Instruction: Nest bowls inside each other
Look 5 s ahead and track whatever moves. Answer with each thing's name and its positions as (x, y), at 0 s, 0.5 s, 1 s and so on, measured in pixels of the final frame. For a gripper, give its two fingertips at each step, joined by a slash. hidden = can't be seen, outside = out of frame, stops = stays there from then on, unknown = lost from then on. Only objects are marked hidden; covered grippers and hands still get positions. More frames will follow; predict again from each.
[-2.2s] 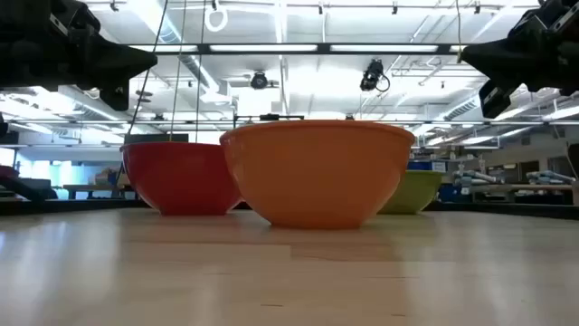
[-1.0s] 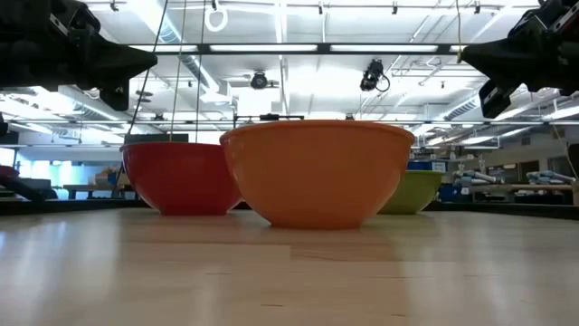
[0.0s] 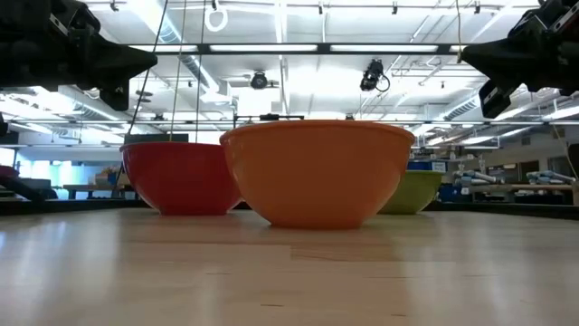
orange bowl: (317, 172) (317, 172) (317, 172) (317, 172) (317, 172) (317, 172) (321, 171) (338, 143) (307, 101) (249, 101) (202, 132)
robot's left gripper: (154, 60)/(153, 58) (154, 60)/(153, 58) (154, 58)/(153, 56) (158, 43)/(157, 41) (187, 81)/(187, 78) (186, 82)/(192, 67) (171, 94)/(178, 72) (174, 91)/(184, 73) (172, 94)/(182, 76) (180, 48)/(187, 29) (170, 34)/(176, 19)
robot's right gripper: (463, 55)/(461, 58) (463, 55)/(461, 58) (446, 78)/(446, 81) (443, 104)/(443, 106) (424, 81)/(425, 88) (388, 105)/(401, 122) (377, 149)/(396, 169) (380, 177)/(390, 186) (334, 116)/(336, 118) (286, 112)/(288, 113) (247, 142)/(249, 143)

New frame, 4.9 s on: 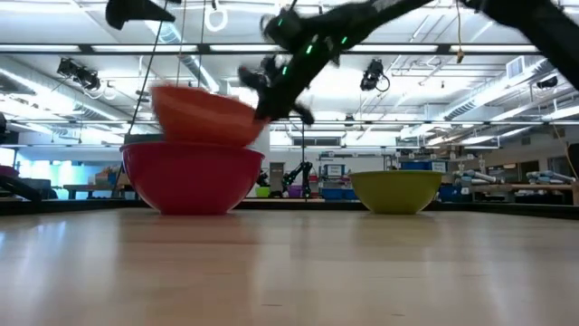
large red bowl: (192, 177) (195, 175) (198, 174) (194, 174) (185, 174) (185, 174) (185, 174) (185, 174) (185, 174) (194, 174) (205, 174)
orange bowl: (208, 121) (202, 154) (206, 161) (206, 161) hidden hidden hidden hidden hidden hidden hidden
green bowl: (396, 191) (396, 191) (396, 191) (396, 191) (396, 191) (396, 191) (394, 189) (340, 152) (238, 97) (217, 132) (218, 147)
robot's left gripper: (175, 22)/(181, 5) (153, 68)/(162, 56) (185, 84)/(194, 67) (188, 89)/(198, 70) (176, 96)/(186, 79) (158, 105)/(169, 88) (155, 107)/(167, 90) (153, 105)/(165, 88) (159, 46)/(169, 28) (159, 50)/(169, 34) (163, 57)/(171, 46)
robot's right gripper: (250, 127)/(252, 128) (229, 145)/(239, 151) (283, 102)/(296, 107) (264, 118)/(277, 127) (273, 133)/(286, 140) (350, 159)/(361, 158) (363, 186)/(372, 184) (326, 149)/(327, 149) (216, 84)/(216, 85) (205, 122)/(207, 123) (201, 101)/(212, 107)

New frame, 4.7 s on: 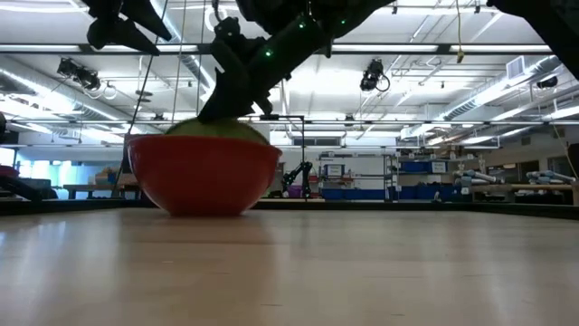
teal bowl: hidden hidden hidden hidden hidden (283, 102) (239, 130) hidden hidden hidden hidden
robot's left gripper: (160, 55)/(171, 40) (162, 58)/(170, 46) (123, 82)/(136, 67) (170, 76)/(182, 54) (141, 80)/(158, 52) (144, 123)/(157, 113) (105, 100)/(112, 89) (63, 84)/(63, 64) (0, 120)/outside outside outside
robot's right gripper: (202, 120)/(207, 123) (226, 87)/(239, 95) (336, 95)/(347, 106) outside/(564, 120) outside (398, 146)/(400, 151) (254, 133)/(257, 135) (223, 156)/(233, 161) (250, 83)/(268, 95) (266, 67)/(282, 83) (299, 45)/(312, 58)

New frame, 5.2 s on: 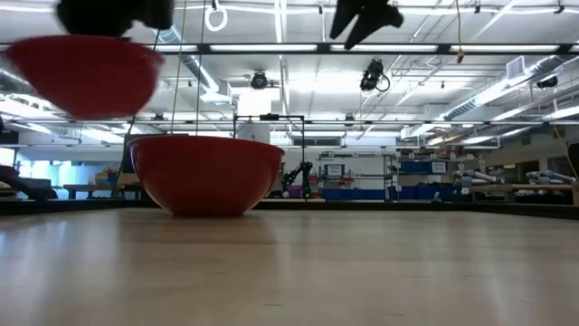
small red bowl: (87, 76) (208, 139) hidden hidden hidden hidden hidden hidden hidden hidden hidden
robot's left gripper: (111, 95)/(110, 94) (205, 135)/(206, 134) (207, 158)/(209, 156) (197, 83)/(198, 69) (191, 13)/outside (166, 18)/(166, 17) (155, 39)/(155, 39) (149, 39)/(149, 39) (151, 59)/(151, 59) (154, 72)/(154, 72) (155, 73)/(155, 73)
robot's right gripper: (331, 39)/(344, 50) (344, 44)/(361, 53) (361, 74)/(381, 80) (354, 21)/(364, 39) (389, 20)/(389, 22) outside (441, 38)/(441, 38) (457, 43)/(457, 43) (466, 43)/(466, 43) (462, 74)/(462, 74) (455, 76)/(454, 78)

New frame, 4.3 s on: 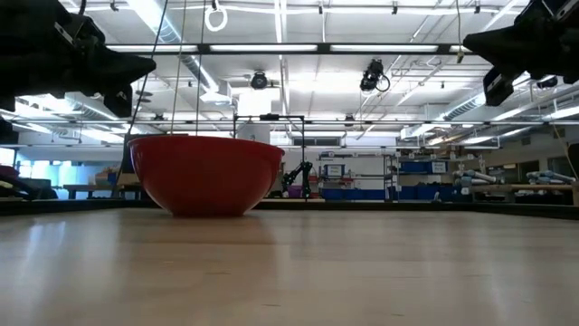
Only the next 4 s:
robot's right gripper: (465, 43)/(465, 43) (455, 77)/(455, 78) stops

